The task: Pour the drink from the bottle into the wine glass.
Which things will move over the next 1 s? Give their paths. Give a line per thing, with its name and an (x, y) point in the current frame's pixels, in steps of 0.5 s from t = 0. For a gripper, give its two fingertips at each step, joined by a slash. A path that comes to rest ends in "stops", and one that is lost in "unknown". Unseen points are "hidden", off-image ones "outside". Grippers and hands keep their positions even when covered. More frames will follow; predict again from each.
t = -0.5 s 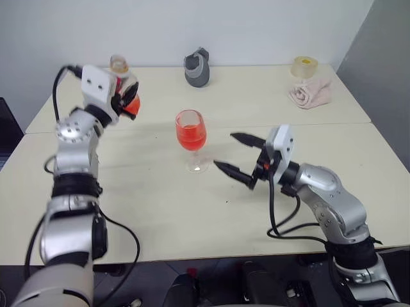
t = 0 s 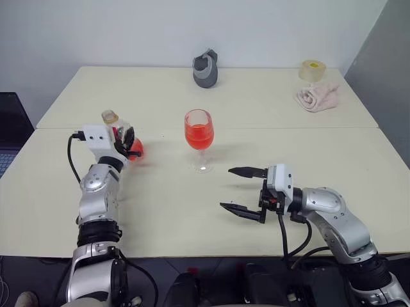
left gripper: (107, 127)/(133, 127) (108, 143)/(137, 144) (108, 155)/(139, 157)
right gripper: (228, 170)/(220, 204) (234, 169)/(223, 201) (243, 164)/(229, 194)

